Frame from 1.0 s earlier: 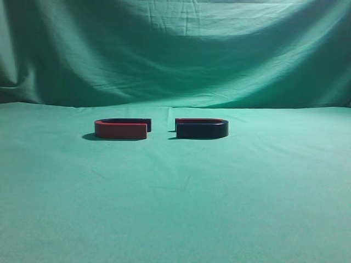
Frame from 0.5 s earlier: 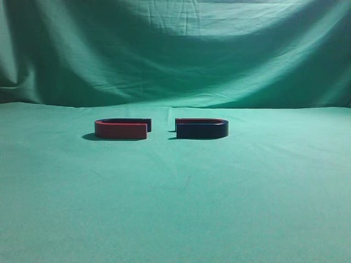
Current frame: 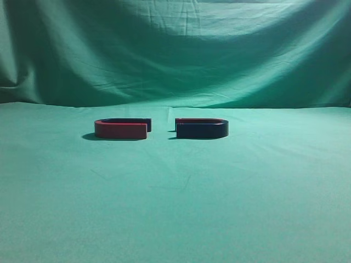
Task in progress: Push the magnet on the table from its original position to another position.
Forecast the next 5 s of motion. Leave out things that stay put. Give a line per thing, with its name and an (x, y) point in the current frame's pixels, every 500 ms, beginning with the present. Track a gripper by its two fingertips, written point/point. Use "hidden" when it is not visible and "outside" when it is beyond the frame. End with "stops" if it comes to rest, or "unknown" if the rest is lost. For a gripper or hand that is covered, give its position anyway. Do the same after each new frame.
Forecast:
red and blue horseshoe magnet: (202, 128) (202, 128) (202, 128) (202, 128) (202, 128) (199, 128) (175, 128) stops
robot's right gripper: outside outside outside (350, 32)/(350, 32) (277, 100)/(277, 100) (240, 128)/(240, 128) (207, 127)/(207, 127) (218, 70)/(218, 70) outside outside outside

